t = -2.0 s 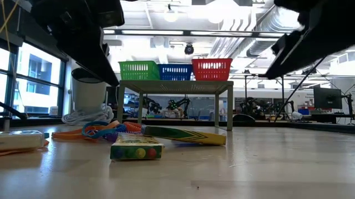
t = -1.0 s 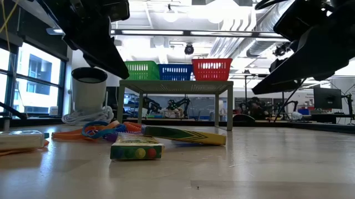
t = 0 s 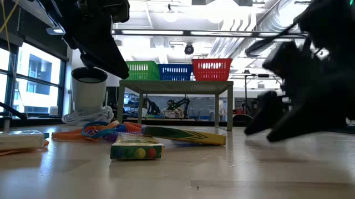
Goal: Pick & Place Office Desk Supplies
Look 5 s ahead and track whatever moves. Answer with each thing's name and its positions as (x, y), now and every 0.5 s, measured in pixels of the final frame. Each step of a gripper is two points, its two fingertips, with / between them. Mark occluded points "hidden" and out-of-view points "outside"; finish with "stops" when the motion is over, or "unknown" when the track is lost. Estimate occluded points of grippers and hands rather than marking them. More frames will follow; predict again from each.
yellow and green crayon box: (184, 135) (184, 135) (174, 134) (171, 134) (171, 134) (171, 134) (171, 134) (171, 134) (169, 133) (175, 100) hidden
robot's left gripper: (127, 77)/(127, 72) (126, 76)/(125, 71) (126, 76)/(125, 71) (125, 76)/(125, 72) (125, 76)/(125, 72) (117, 73)/(116, 67) (113, 71)/(111, 65) stops
robot's right gripper: (265, 144)/(244, 138) (232, 150)/(216, 144) (224, 156)/(208, 149) (229, 161)/(214, 156) (237, 162)/(212, 150) (220, 156)/(198, 144) (201, 151)/(188, 141) (195, 165)/(183, 154) (192, 160)/(187, 155) (195, 131)/(191, 128) (186, 13)/(189, 17)

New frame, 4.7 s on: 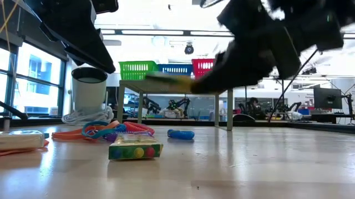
yellow and green crayon box: (179, 84) hidden hidden (180, 41) (179, 53) hidden hidden hidden hidden hidden hidden
robot's left gripper: (113, 71)/(111, 65) (110, 70)/(107, 64) (98, 66)/(93, 59) (85, 62)/(78, 55) (87, 62)/(79, 55) (87, 62)/(78, 55) (37, 42)/(15, 26) (84, 66)/(73, 58) (129, 81)/(126, 79) (140, 93)/(131, 91) (141, 113)/(144, 111)
robot's right gripper: (190, 89)/(189, 89) outside (176, 7)/(182, 11) (176, 44)/(181, 47) (177, 52)/(186, 58) (161, 24)/(170, 35) outside outside (280, 55)/(279, 63) (256, 51)/(258, 61) (251, 43)/(252, 54)

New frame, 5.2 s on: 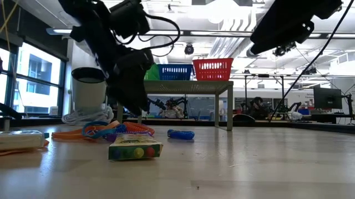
purple coil keychain: (139, 130) (139, 130) (139, 130) (139, 130) (139, 130) (139, 130) (139, 129) (140, 99) (140, 49) (138, 17) (144, 49)
robot's left gripper: (139, 114)/(147, 110) (141, 112)/(150, 106) (139, 113)/(150, 105) (139, 113)/(150, 105) (142, 132)/(153, 128) (141, 133)/(152, 128) (141, 133)/(144, 132) (151, 108)/(151, 108) (151, 30)/(151, 29) (144, 17)/(145, 16) (151, 51)/(152, 51)
robot's right gripper: (251, 43)/(252, 53) (251, 43)/(252, 53) (252, 44)/(251, 53) (254, 44)/(253, 54) (252, 43)/(252, 53) (252, 42)/(251, 52) (251, 41)/(251, 51) (250, 39)/(250, 51) (250, 39)/(250, 50) (245, 36)/(246, 48) (244, 35)/(245, 47)

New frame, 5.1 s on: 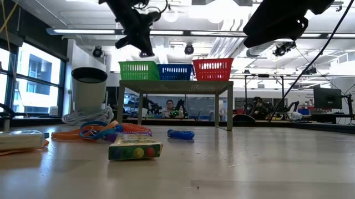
robot's left gripper: (151, 55)/(151, 54) (148, 61)/(153, 58) (147, 47)/(151, 43) (100, 36)/(102, 31) (60, 46)/(49, 39) (73, 96)/(63, 95) (73, 117)/(61, 118) (78, 117)/(66, 118) (76, 135)/(64, 138) (77, 140)/(69, 142) (75, 139)/(75, 139)
robot's right gripper: (244, 35)/(245, 47) (245, 35)/(245, 47) (245, 35)/(245, 47) (244, 33)/(244, 45) (243, 32)/(244, 44) (243, 31)/(242, 43) (243, 30)/(242, 42) (242, 29)/(241, 41) stops

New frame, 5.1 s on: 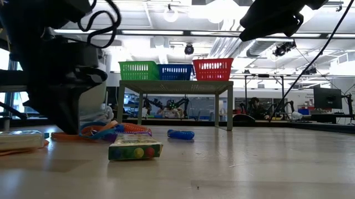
orange wrist strap: (75, 135) (104, 81) (127, 25) (140, 17) (152, 21) (156, 24) (156, 26) (163, 33) (193, 43) (221, 2) (215, 31)
robot's left gripper: (74, 136)/(74, 136) (102, 82)/(102, 82) (129, 22)/(129, 22) (140, 15)/(140, 15) (156, 21)/(156, 21) (156, 21)/(156, 21) (155, 22)/(155, 22) (154, 21)/(154, 21) (154, 17)/(149, 9) (150, 23)/(147, 2) (139, 39)/(135, 14)
robot's right gripper: (241, 27)/(240, 40) (240, 26)/(240, 39) (237, 21)/(237, 35) outside/(219, 17) (179, 18)/(191, 40) (152, 21)/(166, 41) (156, 31)/(160, 37) (158, 36)/(158, 36) (197, 31)/(197, 32) outside (213, 42)/(213, 42)

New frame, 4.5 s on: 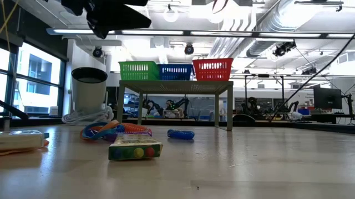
orange wrist strap: (221, 2) (215, 31) (209, 60) hidden hidden hidden hidden hidden hidden hidden hidden
blue coil keychain: (181, 134) (181, 134) (181, 134) (181, 134) (181, 134) (181, 134) (181, 134) (179, 134) (175, 135) (183, 130) (197, 122)
robot's left gripper: (150, 23)/(147, 2) (139, 39)/(135, 14) (139, 39)/(134, 12) (135, 46)/(130, 24) (136, 45)/(127, 30) (131, 53)/(124, 37) (126, 60)/(118, 45) (126, 60)/(118, 46) (123, 63)/(114, 49) (120, 67)/(111, 55) (127, 66)/(123, 56)
robot's right gripper: outside (213, 42)/(213, 42) (206, 62)/(206, 62) (205, 55)/(212, 56) outside/(207, 3) (220, 19)/(215, 31) (184, 114)/(185, 112) (181, 119)/(185, 119) (180, 155)/(185, 150) (185, 152)/(185, 151) (192, 77)/(192, 77)

